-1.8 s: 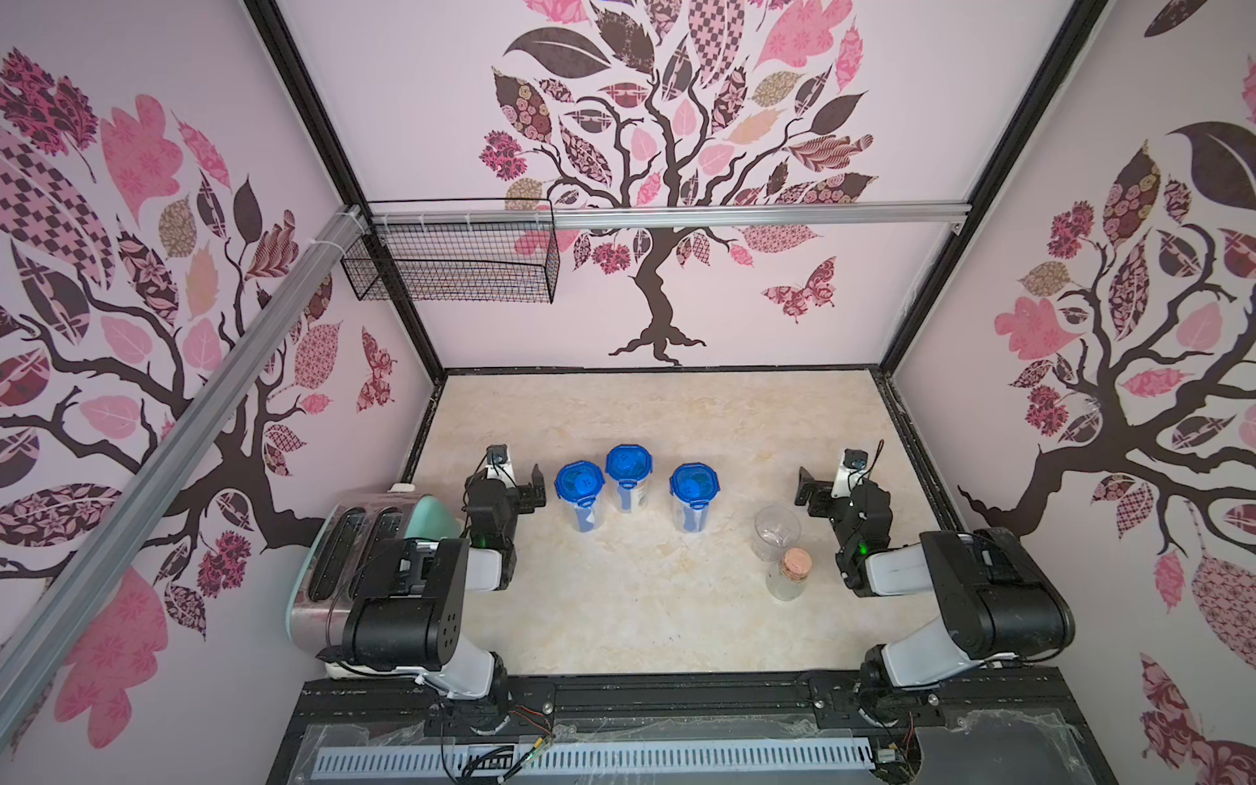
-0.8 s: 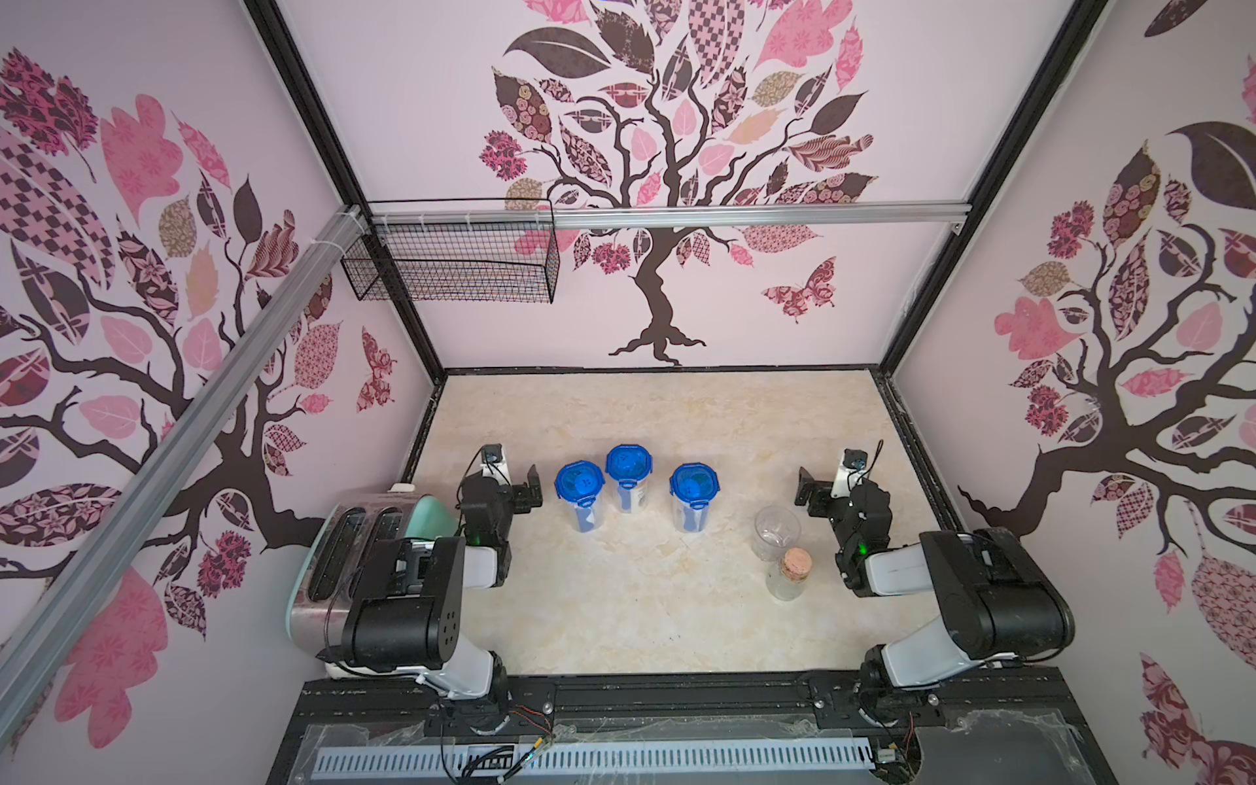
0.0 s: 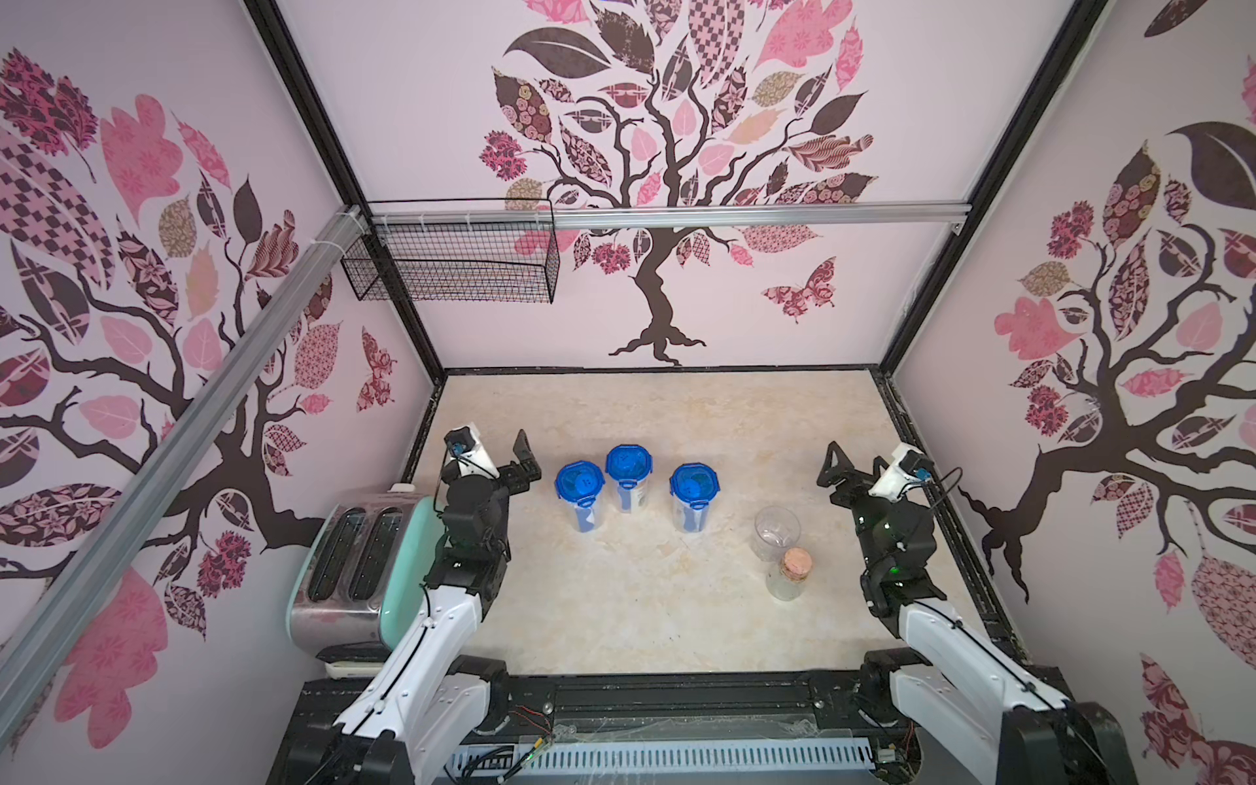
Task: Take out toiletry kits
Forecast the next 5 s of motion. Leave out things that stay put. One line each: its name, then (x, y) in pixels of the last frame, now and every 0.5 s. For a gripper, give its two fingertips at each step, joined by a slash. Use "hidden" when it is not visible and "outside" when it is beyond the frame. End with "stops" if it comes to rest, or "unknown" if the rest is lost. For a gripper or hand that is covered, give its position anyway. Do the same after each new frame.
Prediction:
clear container with blue lid: (693, 497) (693, 497) (693, 497) (693, 497) (693, 497) (692, 497) (691, 498) (688, 503) (676, 526) (669, 542) (668, 546)
robot's left gripper: (471, 445)/(522, 431) (469, 443)/(508, 414) (477, 511)/(527, 493) (480, 514)/(530, 499) stops
robot's right gripper: (832, 444)/(875, 459) (816, 414)/(853, 423) (727, 444)/(765, 440) (695, 475)/(731, 458) (674, 489)/(708, 463) (675, 499)/(707, 468) (675, 505)/(705, 472) (674, 507)/(702, 476) (665, 528)/(692, 492) (654, 553)/(679, 515) (650, 560)/(678, 518)

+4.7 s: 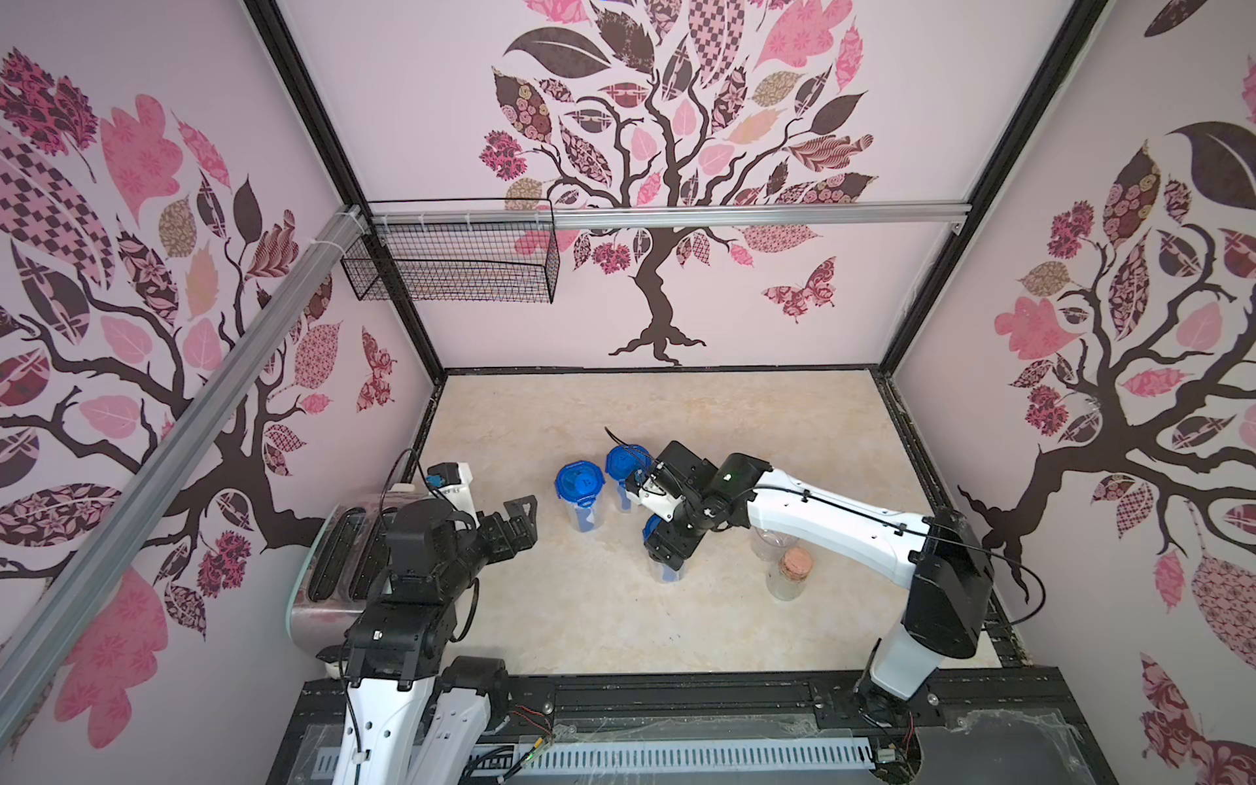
robot's left gripper: (485, 514)/(535, 500) (487, 514)/(536, 500) (492, 513)/(541, 501) (593, 516)/(624, 520) (675, 523)/(678, 523) (686, 529)/(686, 528) (686, 535)/(687, 535) (686, 530)/(687, 530) stops
robot's right gripper: (653, 558)/(679, 520) (649, 558)/(678, 516) (653, 528)/(686, 486) (708, 526)/(744, 502) (712, 548)/(738, 530) (706, 551)/(725, 533) (704, 565)/(722, 546) (700, 569)/(715, 550) stops

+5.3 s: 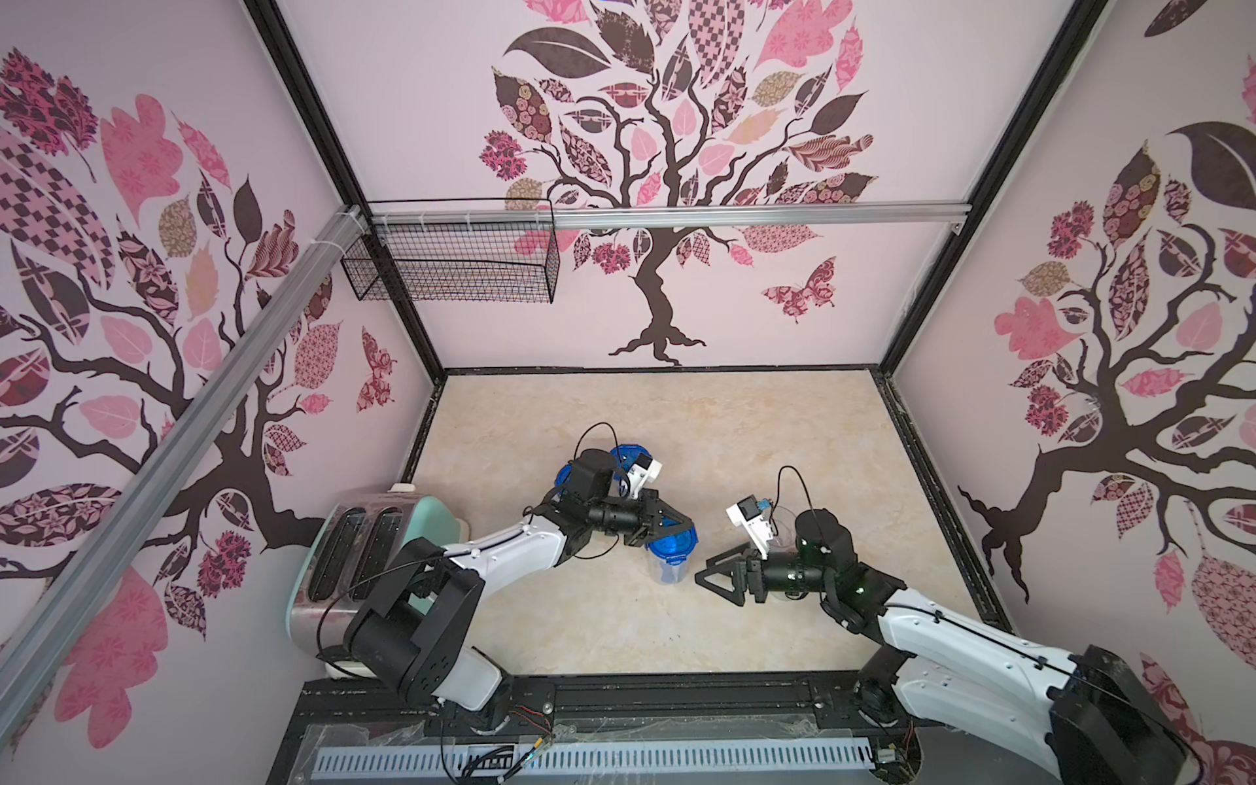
robot's left gripper: (689, 524)/(689, 524) (689, 524)/(689, 524) (689, 525)/(689, 524) (689, 525)/(689, 524) (690, 524)/(690, 524) (692, 524)/(692, 524) (693, 523)/(694, 523) (694, 522)/(694, 522) (685, 518)/(687, 518) (654, 524)/(663, 520) (642, 551)/(650, 548)
robot's right gripper: (696, 578)/(707, 565) (679, 587)/(687, 574) (673, 581)/(681, 568) (669, 577)/(678, 566) (668, 585)/(674, 567) (676, 597)/(678, 568) (675, 603)/(676, 573) (679, 619)/(672, 579) (686, 619)/(682, 570) (682, 531)/(703, 503) (675, 541)/(696, 522)

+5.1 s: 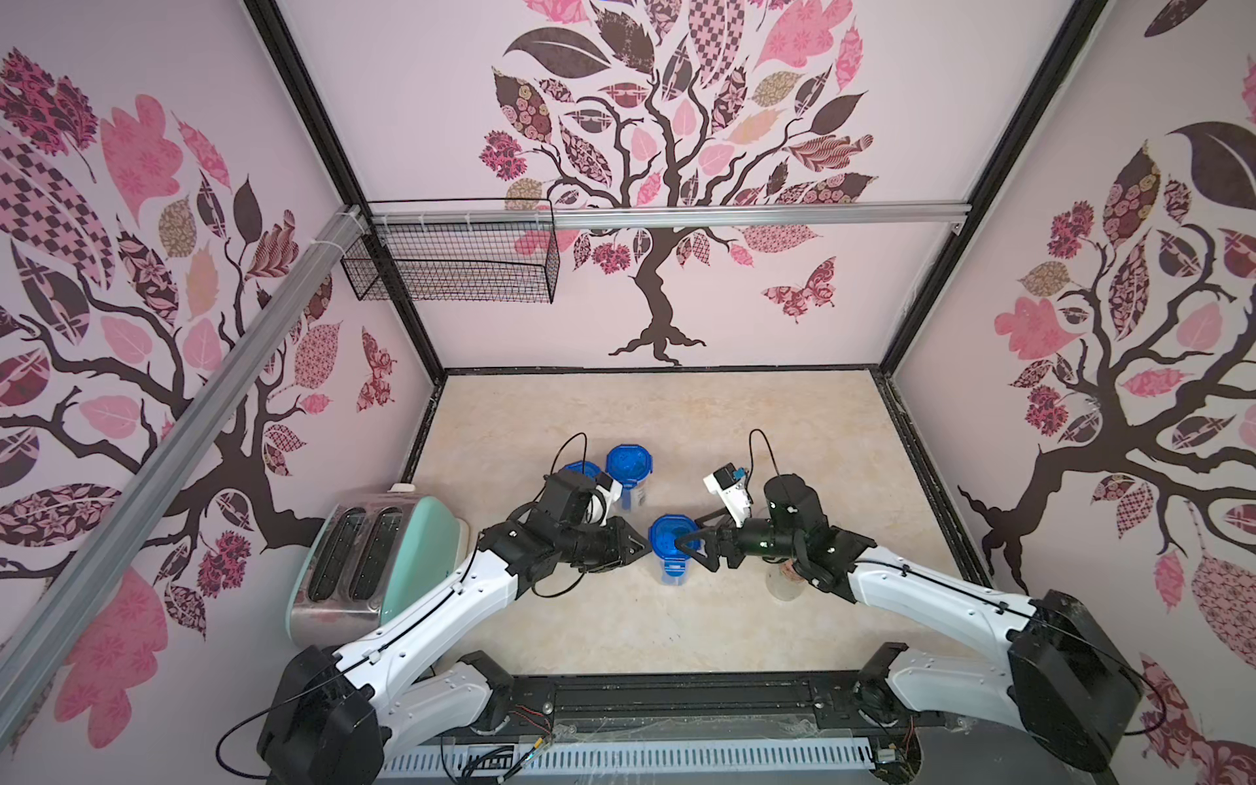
robot's left gripper: (643, 551)/(651, 548) (647, 542)/(655, 539) (642, 531)/(649, 528) (642, 529)/(650, 526) (635, 514)/(644, 511) (686, 518)/(692, 516) (689, 531)/(690, 531) stops
robot's right gripper: (675, 544)/(695, 525) (683, 554)/(699, 539) (681, 575)/(694, 560) (673, 582)/(685, 567) (679, 586)/(693, 566) (696, 576)/(713, 561) stops

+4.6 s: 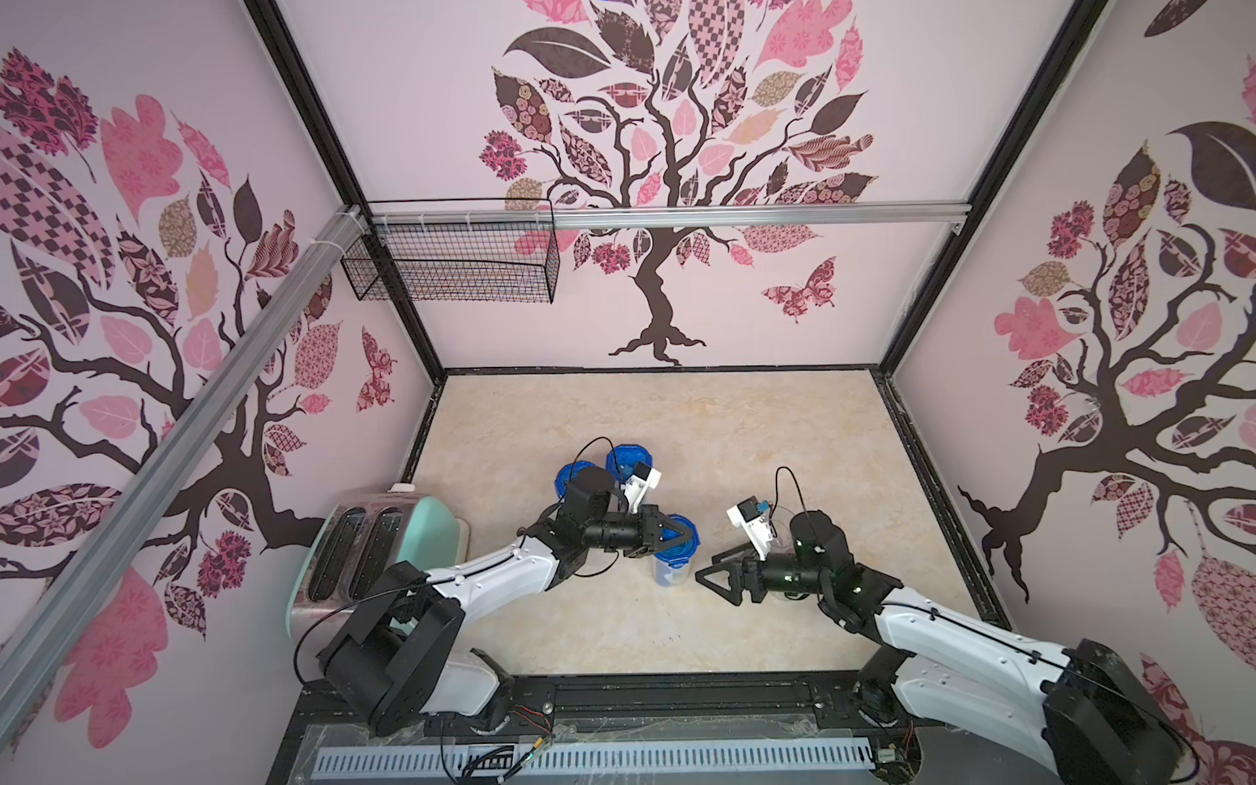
robot's left gripper: (690, 535)/(690, 534) (689, 535)/(689, 534) (689, 534)/(689, 534) (689, 534)/(689, 533) (690, 533)/(690, 533) (691, 532)/(691, 532) (693, 530)/(694, 530) (695, 528)/(696, 528) (681, 515)/(685, 514) (644, 536)/(655, 534) (649, 539)/(661, 536)
robot's right gripper: (696, 577)/(712, 562) (696, 579)/(708, 565) (684, 592)/(692, 578) (673, 583)/(682, 574) (669, 582)/(677, 571) (670, 591)/(676, 572) (674, 605)/(674, 578) (679, 622)/(674, 585) (684, 618)/(681, 573) (690, 563)/(707, 534) (685, 583)/(696, 562)

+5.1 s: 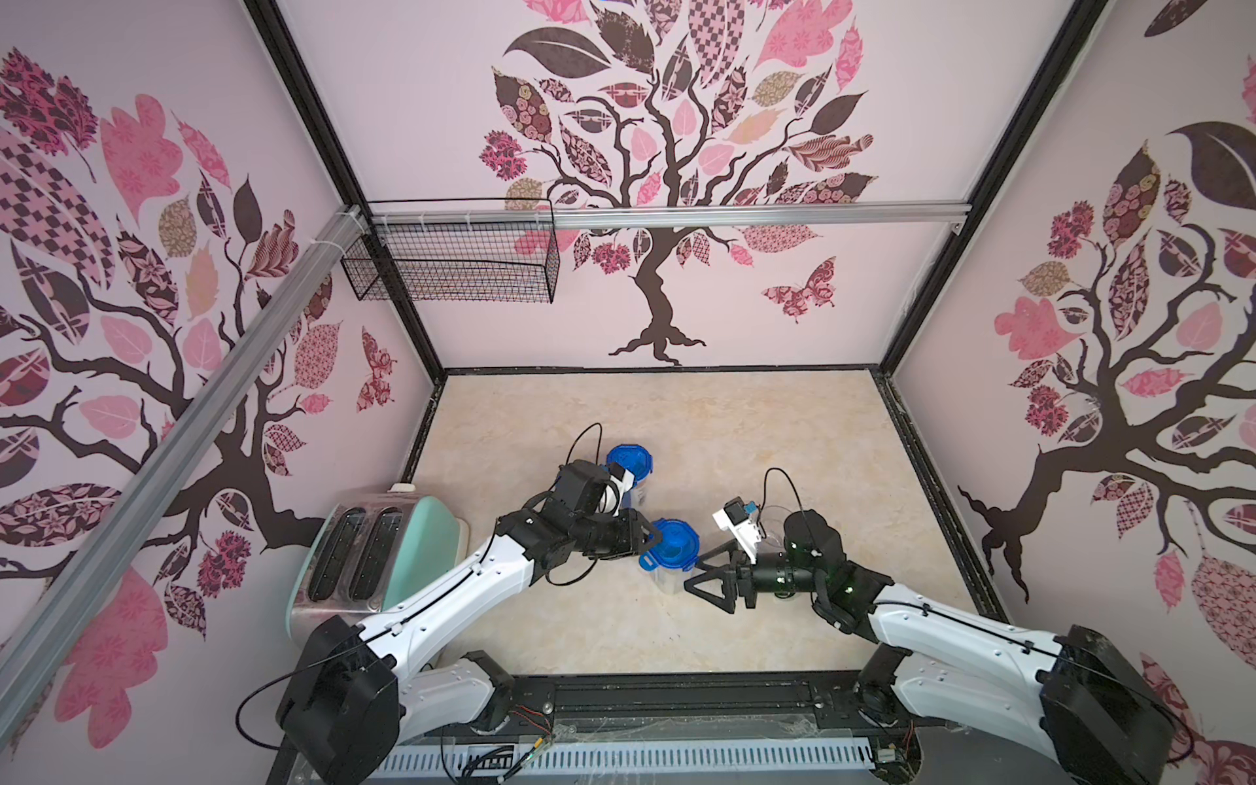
robot's left gripper: (650, 540)/(662, 537) (654, 535)/(665, 533) (646, 523)/(659, 521) (678, 544)/(689, 542) (688, 547)/(692, 546) stops
robot's right gripper: (684, 587)/(693, 565) (673, 608)/(679, 584) (678, 607)/(685, 579) (690, 598)/(701, 574) (692, 603)/(702, 581) (692, 606)/(699, 585) (690, 609)/(696, 588) (683, 608)/(687, 589) (678, 597)/(683, 582) (672, 599)/(677, 586) (668, 602)/(672, 586)

